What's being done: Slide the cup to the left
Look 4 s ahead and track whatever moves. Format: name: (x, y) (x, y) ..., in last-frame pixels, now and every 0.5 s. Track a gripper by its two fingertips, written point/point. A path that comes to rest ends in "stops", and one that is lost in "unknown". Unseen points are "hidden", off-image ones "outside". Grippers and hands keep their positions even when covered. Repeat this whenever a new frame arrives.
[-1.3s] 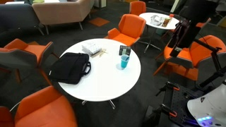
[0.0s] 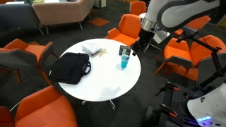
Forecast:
blue plastic cup: (125, 61) (125, 61) (125, 61) (125, 61) (125, 61) (124, 62) (121, 65) (117, 69) (112, 73)
gripper: (140, 50)/(134, 55) (131, 53)/(124, 57) (127, 56)/(120, 60) (126, 58)/(119, 61) (125, 60)/(119, 63) (122, 62)/(120, 63) (120, 63)/(120, 63) (115, 66)/(115, 66) (109, 74)/(109, 74)

